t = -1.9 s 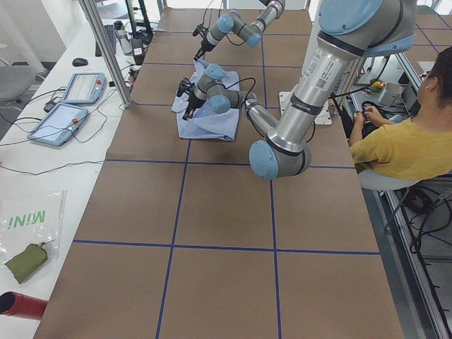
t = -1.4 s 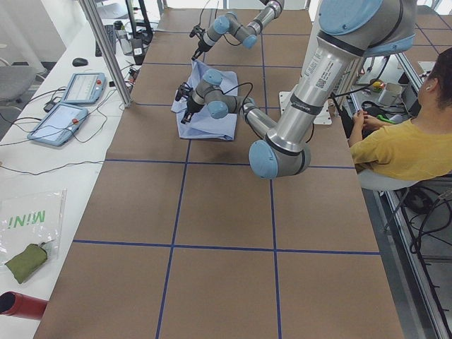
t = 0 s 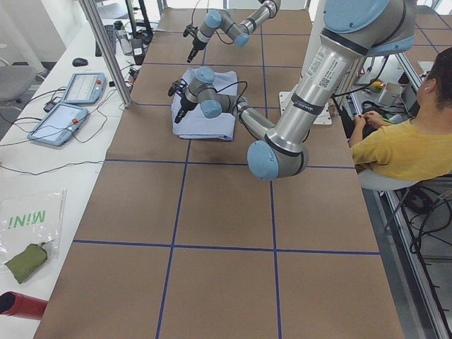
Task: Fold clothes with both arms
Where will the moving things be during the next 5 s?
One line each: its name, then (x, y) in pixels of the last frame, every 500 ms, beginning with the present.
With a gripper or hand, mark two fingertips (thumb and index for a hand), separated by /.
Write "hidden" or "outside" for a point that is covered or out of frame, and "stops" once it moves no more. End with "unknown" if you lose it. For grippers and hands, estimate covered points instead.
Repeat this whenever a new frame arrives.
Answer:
light blue shirt: (205, 105) (204, 105) (204, 105) (204, 105) (204, 105) (204, 105) (204, 105) (204, 106) (201, 111) (198, 115) (190, 123)
hand on the left: (363, 118)/(359, 114) (363, 118)/(359, 114) (364, 117)/(359, 113) (363, 117)/(360, 113) (363, 117)/(361, 112) (363, 117)/(361, 112) (363, 117)/(361, 112) (364, 117)/(361, 112) (366, 117)/(366, 112) (368, 117)/(371, 112) (368, 117)/(371, 113)
robot's left gripper: (177, 123)/(180, 118) (178, 121)/(188, 110) (205, 122)/(212, 108) (222, 127)/(225, 113) (224, 134)/(226, 121) (225, 138)/(226, 126) (225, 140)/(227, 128) (228, 137)/(229, 131) (227, 134)/(227, 134) (200, 145)/(200, 145) (156, 151)/(156, 150)
robot's right gripper: (189, 62)/(191, 59) (189, 57)/(193, 50) (189, 55)/(194, 49) (189, 55)/(194, 48) (189, 55)/(194, 48) (189, 55)/(194, 48) (189, 55)/(194, 49) (190, 56)/(194, 49) (190, 57)/(195, 50) (191, 58)/(196, 52) (195, 60)/(199, 54)

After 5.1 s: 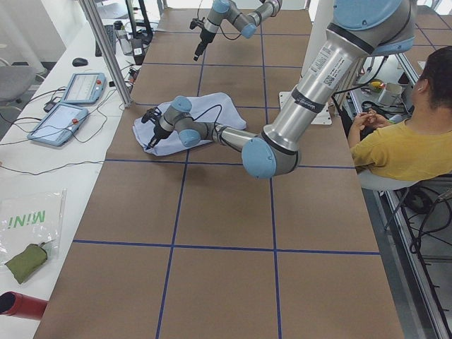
hand on the left: (367, 117)/(371, 113) (367, 117)/(370, 113) (367, 118)/(370, 114) (366, 118)/(369, 114) (365, 118)/(367, 113) (364, 117)/(366, 113) (363, 117)/(363, 113) (361, 117)/(357, 112) (361, 117)/(359, 112) stops
robot's left gripper: (150, 149)/(150, 149) (139, 141)/(140, 139) (143, 143)/(153, 133) (146, 143)/(157, 132) (147, 143)/(157, 132) (147, 143)/(157, 133) (147, 144)/(158, 133) (147, 144)/(158, 133) (147, 145)/(158, 134) (148, 143)/(159, 133) (166, 137)/(175, 123)
robot's right gripper: (195, 61)/(200, 55) (200, 63)/(204, 57) (211, 74)/(218, 69) (216, 93)/(225, 89) (220, 103)/(229, 99) (222, 105)/(231, 101) (222, 106)/(230, 102) (222, 107)/(230, 103) (222, 106)/(227, 104) (224, 105)/(224, 105) (223, 105)/(223, 104)

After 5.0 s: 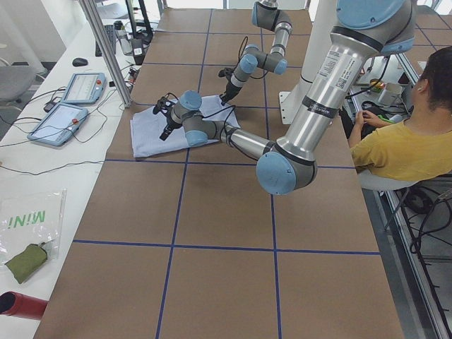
light blue shirt: (184, 126) (184, 126) (184, 126) (184, 126) (184, 126) (184, 126) (184, 126) (185, 125) (202, 116) (216, 109) (222, 107)
robot's left gripper: (164, 138)/(173, 124) (205, 135)/(210, 118) (227, 137)/(226, 122) (232, 135)/(230, 122) (236, 136)/(234, 123) (237, 134)/(235, 122) (236, 134)/(235, 127) (236, 127)/(236, 126) (241, 105)/(241, 105) (257, 91)/(257, 91) (266, 82)/(266, 82)
robot's right gripper: (223, 105)/(223, 105) (222, 104)/(222, 104) (222, 104)/(222, 104) (222, 104)/(222, 104) (222, 104)/(222, 104) (222, 104)/(222, 104) (222, 104)/(222, 104) (223, 102)/(223, 102) (235, 85)/(235, 85) (260, 71)/(260, 71) (268, 62)/(268, 62)

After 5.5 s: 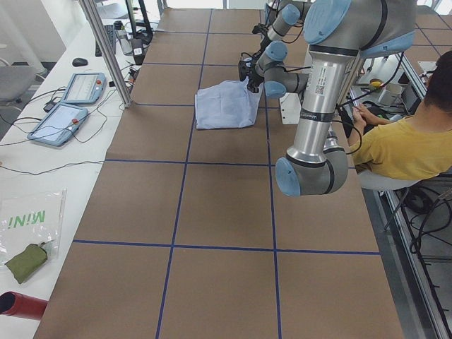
light blue shirt: (228, 105) (221, 106) (218, 107) (215, 106) stops
hand on the left: (359, 113)/(354, 107) (391, 94)/(386, 82) (406, 92)/(407, 80) (414, 93)/(419, 82) (417, 96)/(422, 84) (415, 97)/(422, 85) (415, 95)/(420, 83) stops
hand on the right: (363, 112)/(357, 105) (396, 94)/(391, 81) (414, 94)/(415, 82) (424, 96)/(429, 84) (426, 98)/(432, 86) (426, 99)/(431, 86) (425, 97)/(431, 84) (425, 95)/(430, 82) stops
robot's left gripper: (246, 88)/(246, 88) (216, 100)/(216, 99) (201, 109)/(201, 109) (194, 112)/(194, 112) (192, 115)/(192, 114) (185, 117)/(190, 106) (179, 119)/(187, 107) (178, 120)/(186, 107) (178, 119)/(187, 106) (185, 122)/(195, 109) (185, 129)/(199, 118)
robot's right gripper: (250, 67)/(250, 67) (228, 77)/(228, 77) (213, 84)/(213, 84) (203, 88)/(203, 88) (200, 89)/(201, 88) (196, 89)/(202, 83) (202, 100)/(209, 91) (195, 102)/(201, 92) (177, 89)/(184, 80) (176, 73)/(182, 63) (192, 34)/(193, 24)

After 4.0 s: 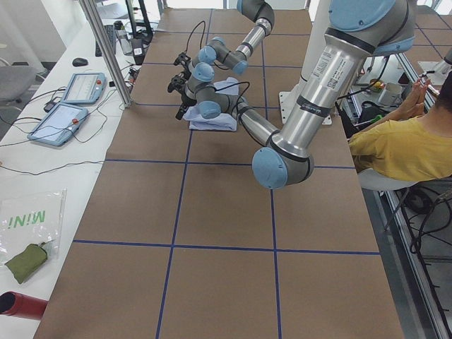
hand on the left: (414, 93)/(418, 80) (414, 93)/(420, 80) (415, 93)/(421, 80) (411, 93)/(417, 80) (402, 93)/(407, 80) (394, 93)/(398, 80) outside outside outside (367, 114)/(371, 108) (374, 112)/(380, 106)
hand on the right: (424, 93)/(429, 81) (425, 93)/(429, 80) (426, 93)/(430, 80) (421, 93)/(425, 80) (412, 94)/(414, 81) (403, 95)/(403, 82) outside outside outside (383, 122)/(386, 117) (385, 121)/(389, 115)
robot's left gripper: (178, 119)/(187, 106) (185, 122)/(195, 109) (185, 129)/(199, 118) (178, 154)/(194, 142) (188, 185)/(204, 169) (205, 224)/(216, 203) (216, 248)/(225, 224) (212, 248)/(220, 223) (213, 240)/(220, 215) stops
robot's right gripper: (177, 89)/(184, 80) (176, 73)/(182, 63) (192, 34)/(193, 24) (214, 7)/outside outside (243, 1)/outside stops

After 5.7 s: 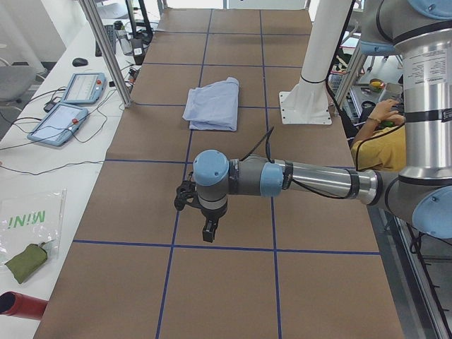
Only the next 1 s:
hand on the left: (389, 108)/(397, 101) (382, 116)/(388, 111) (375, 124)/(379, 119)
hand on the right: (389, 118)/(395, 112) (388, 120)/(389, 115) (387, 122)/(383, 119)

